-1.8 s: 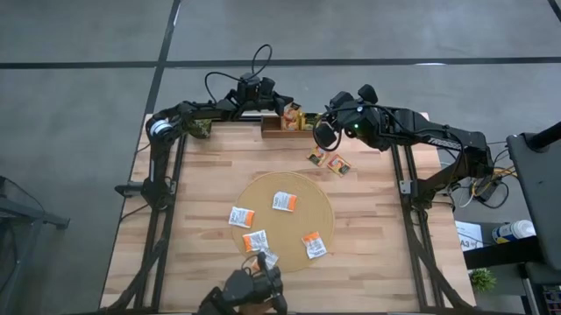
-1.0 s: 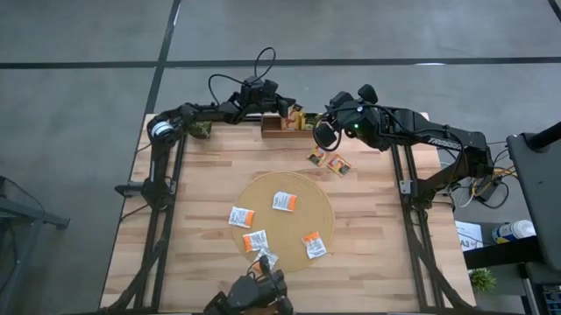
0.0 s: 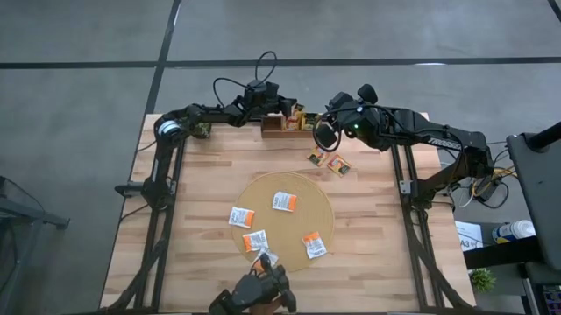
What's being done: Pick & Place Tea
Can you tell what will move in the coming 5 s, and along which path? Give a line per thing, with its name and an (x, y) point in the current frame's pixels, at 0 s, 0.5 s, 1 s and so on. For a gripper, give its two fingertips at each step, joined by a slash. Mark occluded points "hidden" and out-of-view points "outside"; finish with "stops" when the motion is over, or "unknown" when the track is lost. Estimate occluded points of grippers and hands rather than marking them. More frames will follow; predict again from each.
robot's left gripper: (295, 99)/(295, 99) (294, 101)/(294, 101) (291, 102)/(293, 103) (293, 105)/(295, 106) (291, 102)/(291, 103) (289, 118)/(289, 118) (293, 126)/(293, 126) (294, 120)/(294, 120) stops
robot's right gripper: (327, 107)/(331, 103) (327, 107)/(331, 103) (327, 106)/(331, 103) (327, 107)/(331, 103) (327, 106)/(331, 103) (327, 107)/(331, 103) (338, 118)/(341, 114) (342, 128)/(351, 121) (347, 149)/(360, 145) (346, 164)/(360, 164) (346, 171)/(359, 171)

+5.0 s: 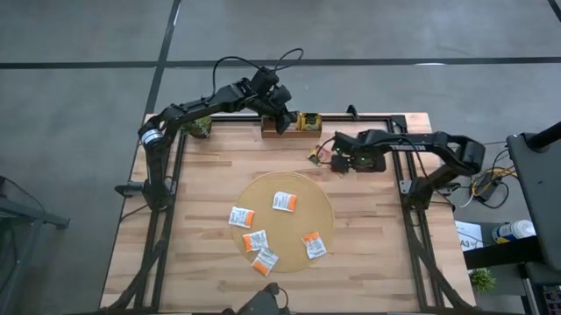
orange tea packet: (339, 165) (339, 165) (339, 165) (338, 162) (336, 154) (334, 146) (327, 139) (318, 135) (309, 132) (305, 136) (303, 140)
robot's right gripper: (346, 171)/(359, 171) (340, 169)/(352, 168) (340, 171)/(352, 171) (340, 170)/(346, 170) (344, 166)/(344, 166) (338, 155)/(338, 155) (330, 142)/(330, 142) (324, 134)/(324, 134) (314, 127)/(314, 127) (308, 130)/(308, 130) (306, 134)/(306, 134)

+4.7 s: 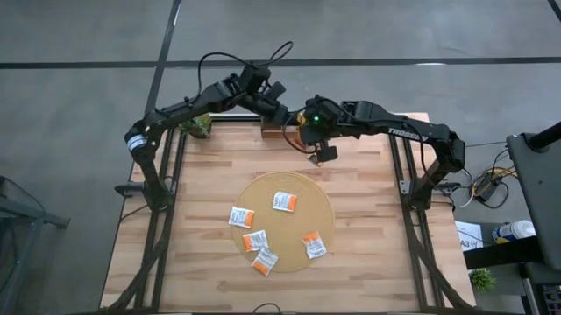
orange tea packet: (304, 138) (302, 141) (302, 141) (302, 141) (302, 141) (302, 141) (302, 138) (300, 128) (297, 121) (295, 118) (294, 116)
robot's left gripper: (295, 120)/(298, 122) (295, 126)/(299, 128) (292, 121)/(296, 124) (295, 125)/(299, 128) (295, 127)/(299, 130) (297, 130)/(301, 133) (299, 129)/(299, 129) (295, 116)/(295, 116) (293, 109)/(293, 109) (289, 109)/(289, 109) (288, 111)/(288, 111)
robot's right gripper: (307, 132)/(307, 132) (306, 134)/(306, 134) (307, 134)/(307, 134) (307, 134)/(307, 134) (307, 134)/(307, 134) (306, 134)/(306, 134) (306, 133)/(306, 133) (305, 120)/(306, 112) (311, 122)/(313, 112) stops

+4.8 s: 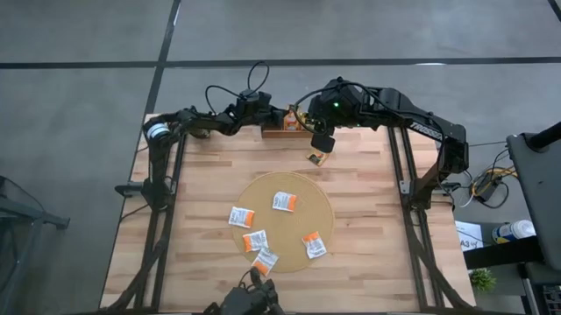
robot's left gripper: (288, 110)/(288, 110) (289, 111)/(289, 111) (288, 110)/(289, 111) (288, 107)/(290, 108) (290, 112)/(290, 112) (290, 117)/(290, 118) (291, 124)/(291, 124) (290, 126)/(290, 126) (289, 124)/(289, 124) (289, 124)/(289, 124) (290, 129)/(290, 129)

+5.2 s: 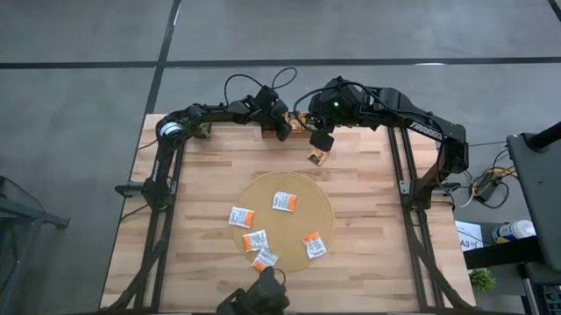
robot's left gripper: (291, 126)/(291, 126) (292, 131)/(292, 131) (294, 125)/(294, 125) (295, 121)/(295, 121) (287, 121)/(287, 121) (273, 123)/(273, 123) stops
robot's right gripper: (311, 118)/(313, 113) (311, 118)/(312, 113) (311, 118)/(313, 113) (317, 122)/(319, 117) (320, 135)/(322, 131) (317, 154)/(320, 147) (320, 157)/(329, 146) (321, 154)/(333, 146) (319, 156)/(330, 148) (321, 158)/(329, 151) (324, 153)/(324, 152)

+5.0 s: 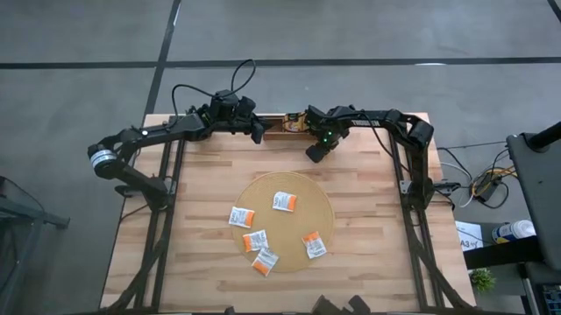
orange tea packet: hidden (316, 121) (312, 112) (305, 104) (299, 101) (294, 101) (291, 104) (291, 104) (292, 103) (288, 101) (295, 111)
robot's left gripper: (273, 122)/(273, 122) (276, 112)/(276, 112) (276, 104)/(278, 105) (280, 102)/(283, 106) (282, 104)/(286, 110) (282, 104)/(286, 110) (282, 102)/(287, 108) (285, 106)/(286, 107) (285, 105)/(285, 105) (283, 102)/(283, 102) (291, 111)/(291, 111)
robot's right gripper: (324, 153)/(324, 152) (320, 132)/(321, 131) (317, 113)/(318, 113) (307, 107)/(308, 107) (302, 104)/(302, 104) (297, 104)/(298, 103) (294, 108)/(294, 108) (294, 109)/(295, 107) (295, 111)/(301, 103) (311, 104)/(320, 94) (317, 102)/(326, 92)

